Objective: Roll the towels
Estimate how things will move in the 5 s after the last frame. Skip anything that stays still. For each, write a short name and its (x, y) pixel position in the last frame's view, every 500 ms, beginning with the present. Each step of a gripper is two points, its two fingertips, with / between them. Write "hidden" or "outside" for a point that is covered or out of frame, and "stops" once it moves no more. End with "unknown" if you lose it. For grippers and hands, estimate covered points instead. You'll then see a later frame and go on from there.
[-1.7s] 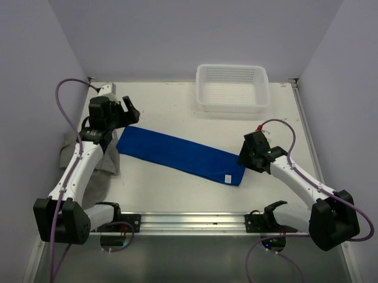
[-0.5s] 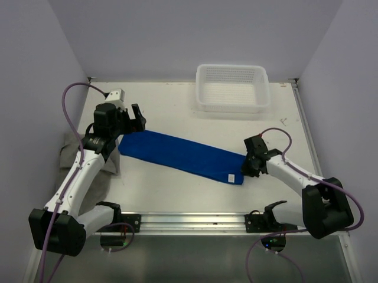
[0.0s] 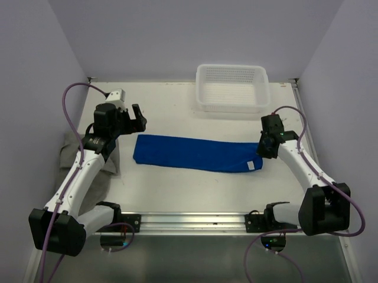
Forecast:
blue towel: (198, 153) (209, 153) (216, 153) (206, 152) (199, 152) (198, 152) (195, 153) stops
robot's left gripper: (126, 122)/(145, 120) (128, 122)/(148, 121) (130, 123)/(149, 122) (131, 123)/(150, 122) (131, 123)/(150, 122) (131, 123)/(150, 122) (131, 123)/(150, 122) (131, 123)/(150, 122) (133, 124)/(152, 123) (165, 144)/(175, 145) (174, 156)/(177, 157)
robot's right gripper: (262, 156)/(262, 156) (285, 142)/(285, 142) (261, 136)/(261, 136) (214, 135)/(214, 135) (187, 136)/(187, 136) (181, 141)/(181, 141) (175, 142)/(175, 142) (167, 146)/(172, 146) (188, 139)/(192, 139) (223, 154)/(227, 155) (221, 151)/(225, 151)

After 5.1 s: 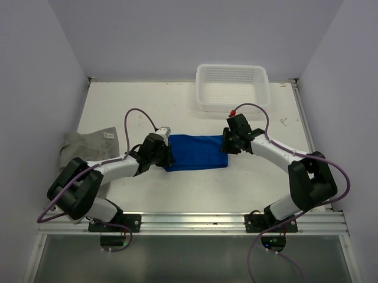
blue towel: (194, 153) (195, 153) (194, 157) (192, 158) (191, 159) (190, 159) stops
robot's left gripper: (172, 160)/(174, 160) (171, 161)/(172, 161) (167, 167)/(167, 167) (166, 168)/(166, 168) (165, 169)/(165, 169) (164, 170)/(164, 170) (163, 171)/(164, 171) (163, 171)/(163, 171) (163, 171)/(163, 171) (162, 172)/(162, 172) (159, 168)/(167, 169)
robot's right gripper: (220, 151)/(224, 151) (220, 157)/(225, 157) (222, 158)/(227, 159) (216, 139)/(219, 140) (219, 145)/(220, 145) (217, 140)/(220, 140) (214, 136)/(218, 137) (214, 139)/(215, 139) (215, 139)/(215, 139) (214, 138)/(214, 138) (209, 135)/(216, 138)

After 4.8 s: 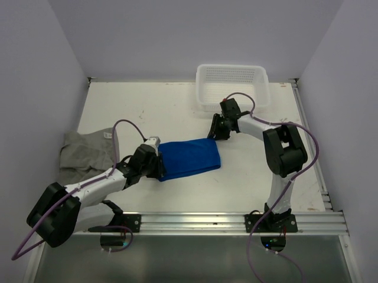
blue towel: (188, 159) (187, 159) (186, 159) (186, 159) (187, 160) (188, 161) (190, 162) (191, 162) (192, 163) (194, 163) (196, 162)
robot's left gripper: (161, 170)/(166, 170) (159, 158)/(172, 159) (169, 136)/(187, 138) (185, 132)/(203, 135) (211, 135)/(225, 138) (218, 144)/(226, 146) (215, 144)/(223, 145) (217, 146)/(224, 147) (220, 146)/(222, 147) (222, 147)/(223, 147) (225, 143)/(226, 143)
robot's right gripper: (209, 137)/(215, 139) (214, 132)/(223, 135) (218, 158)/(226, 161) (217, 165)/(218, 166) (218, 169)/(219, 169) (219, 170)/(220, 170) (221, 171)/(221, 171) (221, 171)/(221, 171) (223, 172)/(224, 172) (223, 174)/(224, 174) (227, 171)/(228, 171)

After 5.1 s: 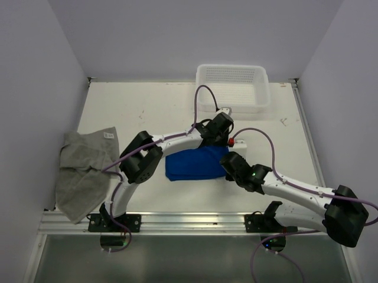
blue towel: (197, 162) (194, 162) (192, 162) (189, 162) (187, 163) (188, 162) (190, 162) stops
robot's left gripper: (226, 142)/(227, 142) (224, 143)/(225, 143) (221, 143)/(221, 144) (218, 141)/(218, 142) (212, 143)/(213, 143) (212, 142)/(212, 142) (211, 142)/(211, 142) (210, 143)/(210, 143) (209, 143)/(210, 143) (207, 143)/(209, 143) (204, 133)/(211, 134)
robot's right gripper: (228, 170)/(229, 170) (230, 172)/(231, 172) (227, 172)/(227, 172) (220, 171)/(221, 170) (217, 172)/(218, 172) (210, 170)/(217, 169) (217, 162)/(223, 163) (216, 160)/(223, 163) (214, 165)/(220, 167) (217, 165)/(217, 166) (218, 165)/(219, 165)

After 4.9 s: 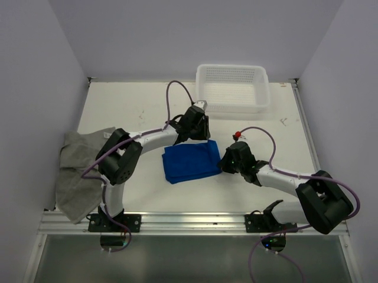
blue towel: (192, 162) (192, 162) (192, 162) (192, 162) (192, 162) (191, 166) (191, 170) (193, 166) (195, 162) stops
robot's left gripper: (204, 135)/(210, 136) (214, 132)/(222, 132) (214, 143)/(223, 144) (212, 143)/(221, 146) (212, 143)/(217, 145) (214, 144)/(214, 144) (209, 146)/(209, 146) (216, 141)/(216, 141) (216, 139)/(216, 139) (216, 139)/(216, 139) (213, 140)/(213, 140)

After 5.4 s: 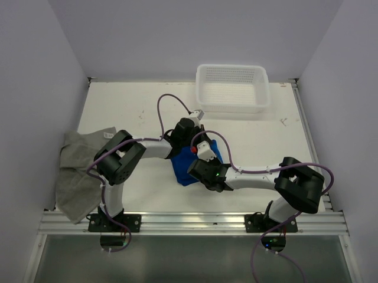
robot's left gripper: (212, 142)/(212, 142) (209, 144)/(209, 144) (209, 144)/(209, 144) (207, 144)/(207, 144) (204, 144)/(204, 144) stops
robot's right gripper: (219, 164)/(219, 164) (216, 166)/(216, 165) (212, 167)/(215, 165) (208, 166)/(215, 162) (208, 160)/(220, 157) (212, 165)/(223, 165) (210, 167)/(220, 168) (213, 166)/(215, 166) stops

